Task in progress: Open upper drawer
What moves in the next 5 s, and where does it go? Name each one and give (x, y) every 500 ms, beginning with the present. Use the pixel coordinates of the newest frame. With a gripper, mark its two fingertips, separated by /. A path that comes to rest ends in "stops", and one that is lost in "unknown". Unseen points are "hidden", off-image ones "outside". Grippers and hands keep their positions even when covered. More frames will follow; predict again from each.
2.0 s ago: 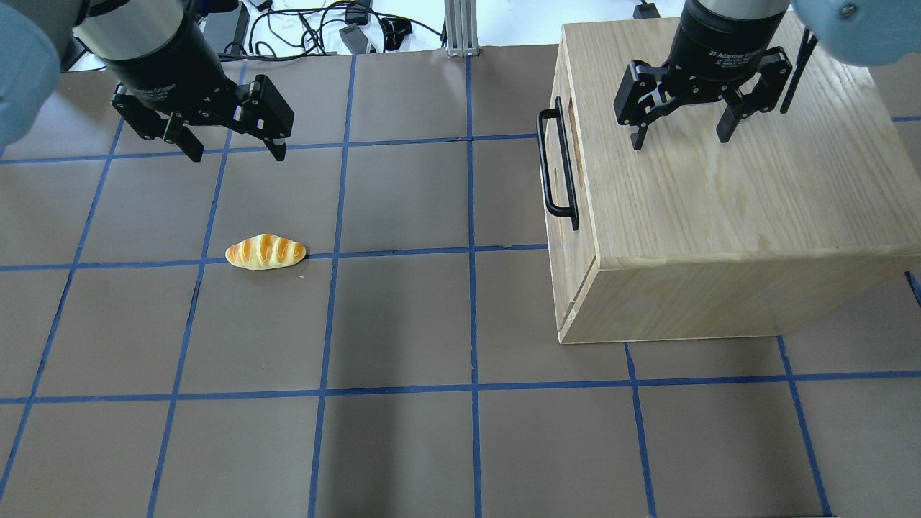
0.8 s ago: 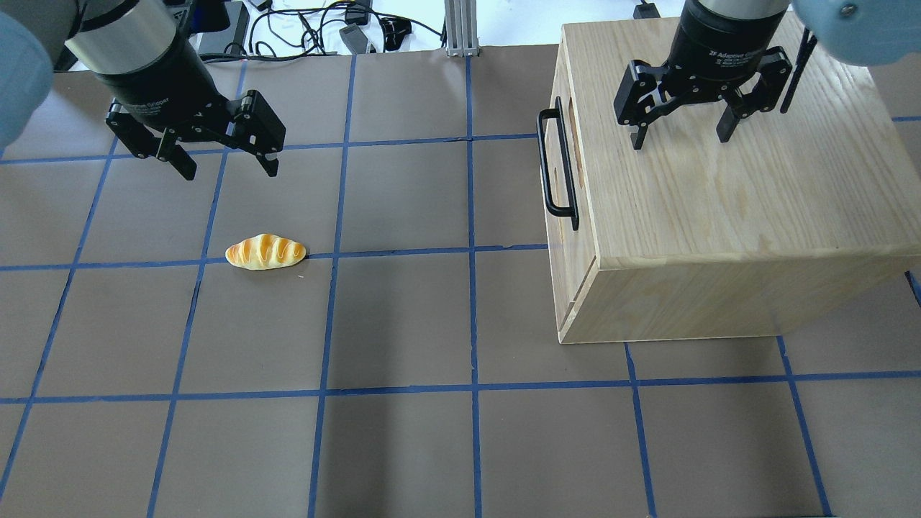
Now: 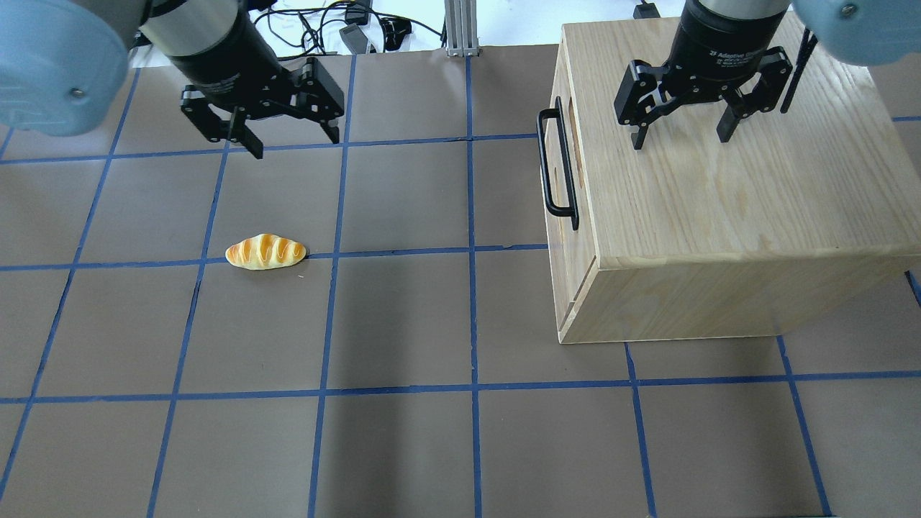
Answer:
wooden upper drawer with black handle: (652, 168) (652, 168) (652, 168) (652, 168) (652, 168) (652, 168) (647, 168) (639, 168) (619, 170) (586, 171) (566, 171)
robot's left gripper: (267, 153)/(337, 139) (388, 163)/(450, 139) (464, 179)/(523, 152) (487, 187)/(543, 160) (499, 193)/(556, 167) (503, 195)/(560, 171) (494, 194)/(551, 173) (479, 189)/(536, 174) (458, 180)/(516, 169) (424, 166)/(480, 154) (391, 161)/(445, 145)

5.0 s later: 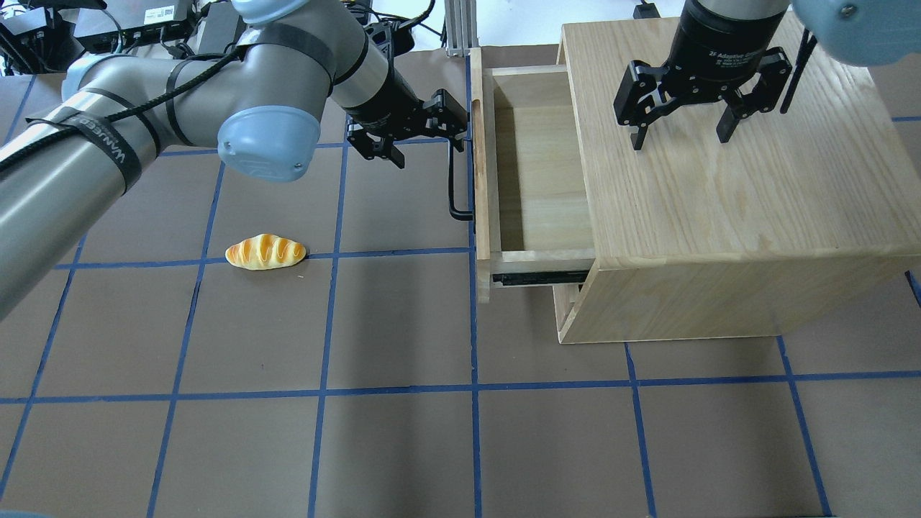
wooden upper drawer with black handle: (566, 171) (524, 174) (509, 175) (501, 176) stops
robot's left gripper: (391, 161)/(444, 145) (366, 165)/(419, 148) (346, 168)/(398, 150) (322, 166)/(378, 147) (258, 163)/(326, 150) (174, 147)/(256, 148) (154, 162)/(239, 155) (118, 157)/(205, 146) (122, 161)/(210, 151) (136, 141)/(223, 133) (150, 121)/(232, 115)

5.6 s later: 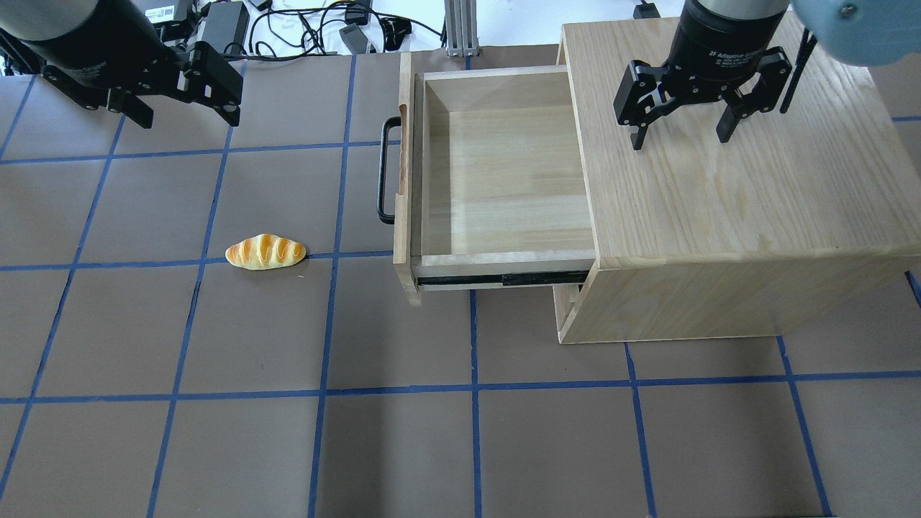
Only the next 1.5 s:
robot's left gripper: (151, 123)/(232, 122) (132, 154)/(217, 151) (138, 165)/(222, 158) (140, 164)/(224, 157)

